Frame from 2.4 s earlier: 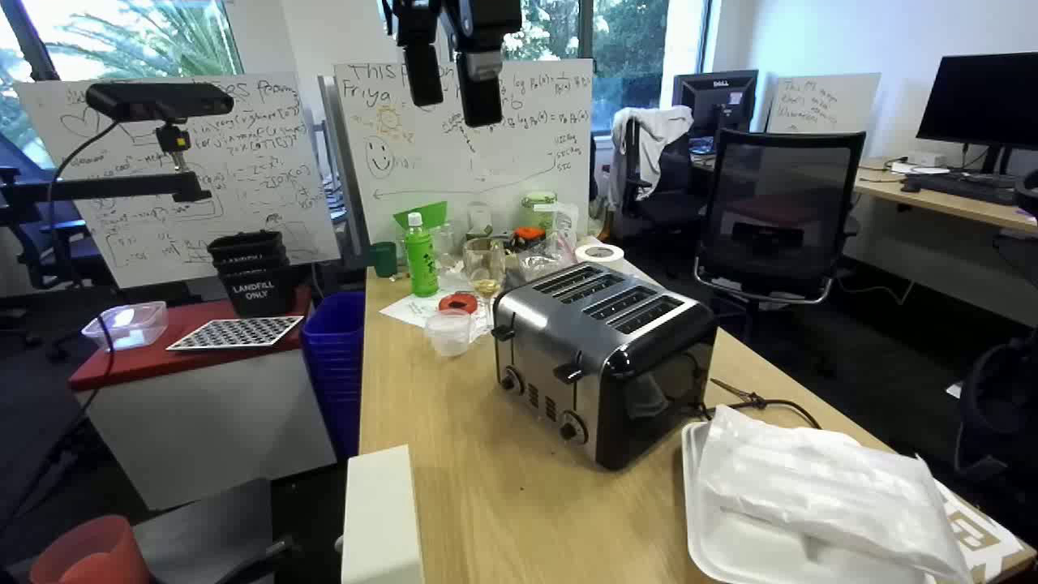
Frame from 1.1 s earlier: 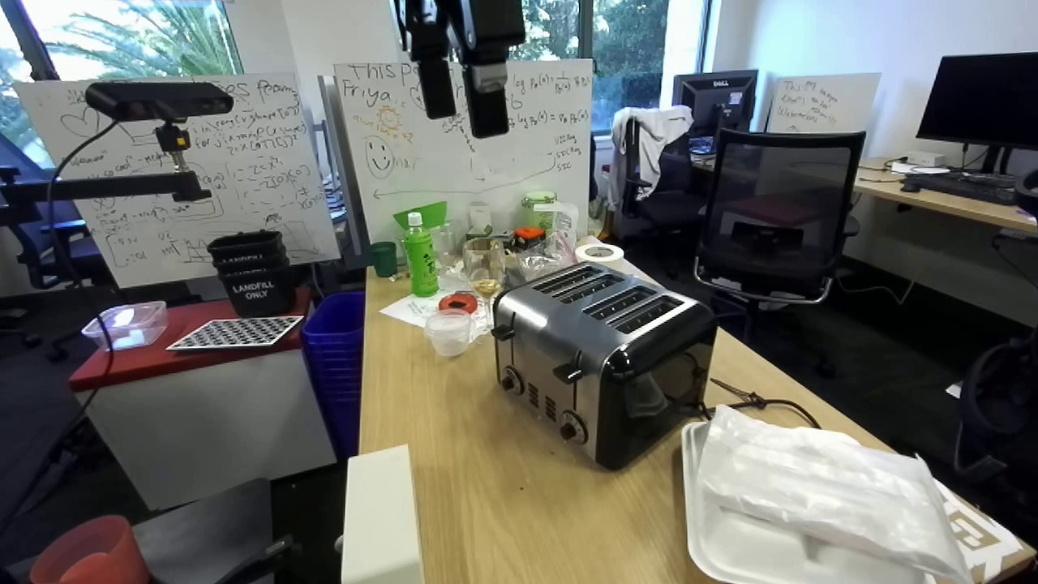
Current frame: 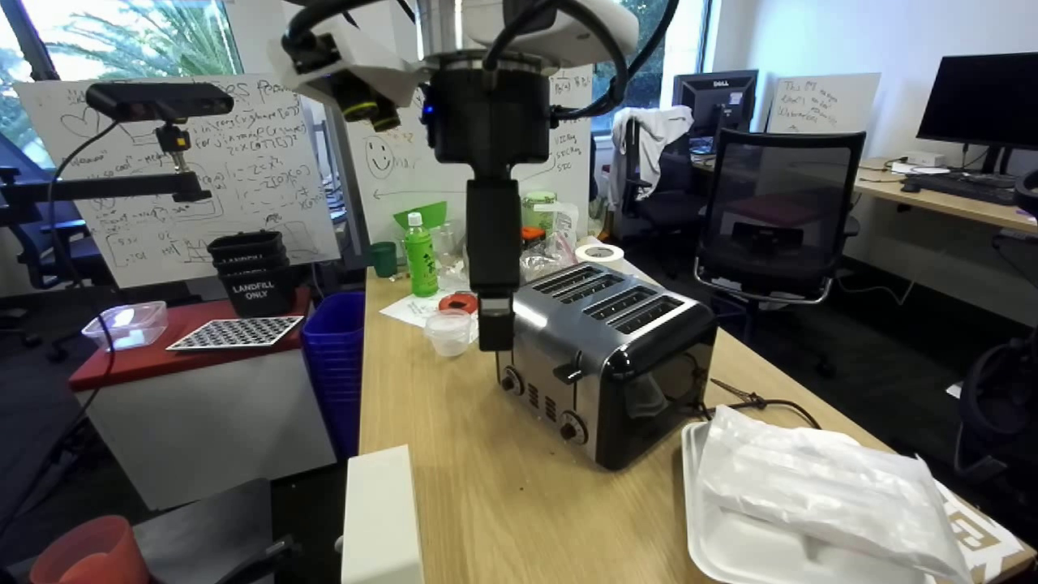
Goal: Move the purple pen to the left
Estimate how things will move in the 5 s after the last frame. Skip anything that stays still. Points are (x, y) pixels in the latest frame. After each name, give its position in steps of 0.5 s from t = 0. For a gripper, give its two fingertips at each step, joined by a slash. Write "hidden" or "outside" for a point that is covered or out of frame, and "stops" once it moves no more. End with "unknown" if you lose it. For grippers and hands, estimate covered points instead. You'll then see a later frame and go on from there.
gripper: (506, 345)/(500, 306) (491, 380)/(497, 329) (491, 507)/(528, 434) (507, 519)/(545, 445) (529, 527)/(578, 465) outside/(653, 546) outside outside outside outside outside

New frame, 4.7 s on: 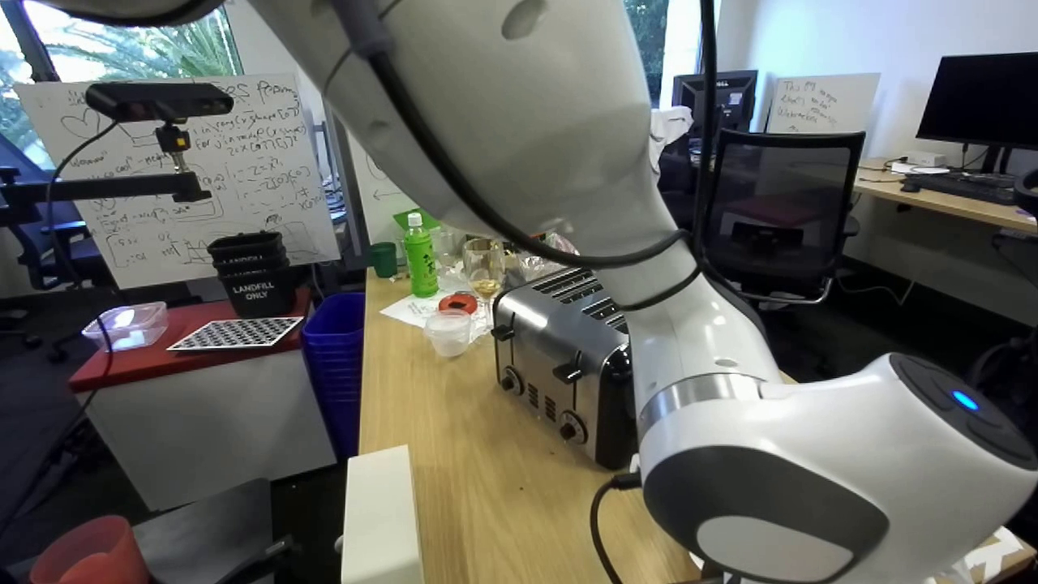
purple pen: hidden hidden hidden hidden hidden hidden (714, 578) (685, 468) (640, 396) (594, 327) (545, 262)
gripper: outside outside outside outside outside outside outside (675, 469)/(682, 461) (591, 356)/(595, 348) (593, 359)/(596, 351) (551, 257)/(551, 251)

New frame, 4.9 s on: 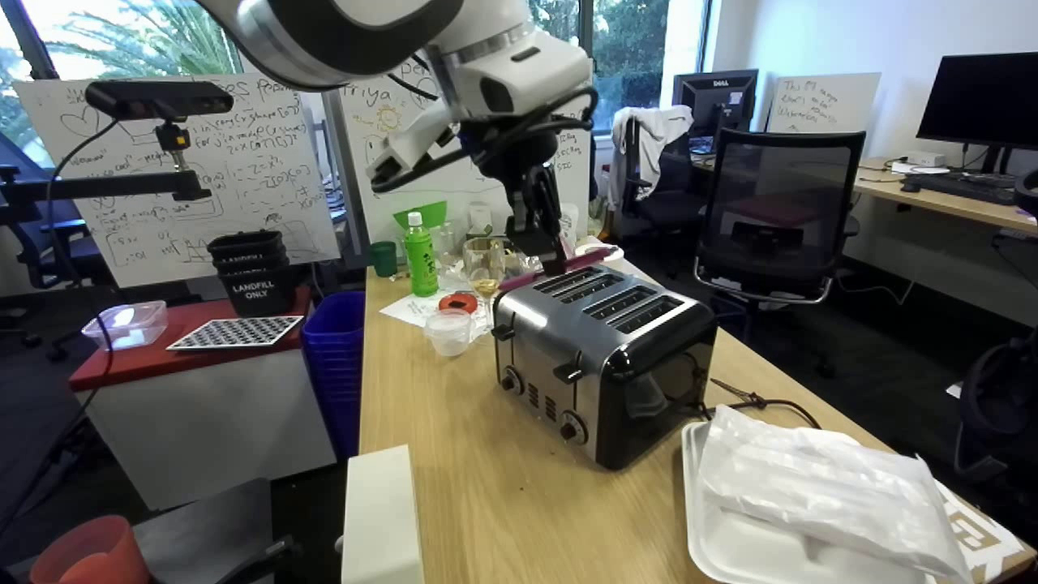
purple pen: (555, 268) (481, 223) (452, 210) (427, 205) (391, 196) (354, 186) (349, 189) (359, 198) (369, 207) (376, 239) (389, 258)
gripper: (560, 273)/(561, 267) (476, 204)/(475, 201) (454, 209)/(451, 207) (444, 197)/(440, 195) (381, 143)/(376, 144) (352, 159)/(346, 160) (343, 179)/(337, 180) (364, 171)/(357, 170) (375, 207)/(369, 206) (384, 243)/(378, 242) (396, 259)/(390, 257)

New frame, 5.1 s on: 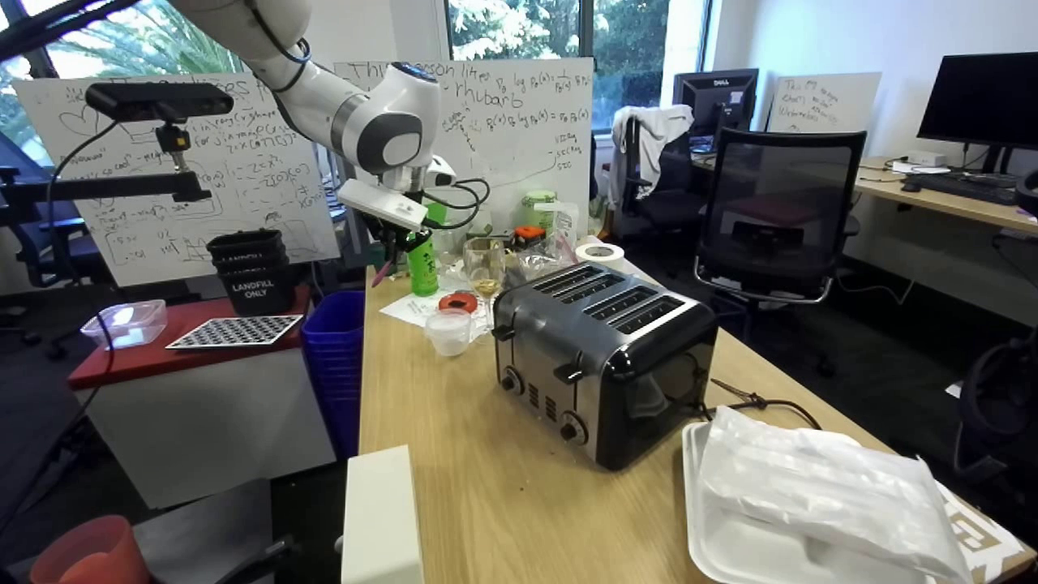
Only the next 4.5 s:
purple pen: (391, 260) (399, 276) (404, 288) (409, 299) (414, 310) (418, 322) (422, 334) (425, 342) stops
gripper: (396, 262)/(391, 260) (402, 280)/(397, 278) (409, 291)/(404, 290) (414, 302)/(409, 301) (416, 311)/(411, 310) (429, 309)/(410, 305) (453, 269)/(414, 256) (468, 264)/(430, 239) (496, 286)/(460, 252) (496, 296)/(448, 269)

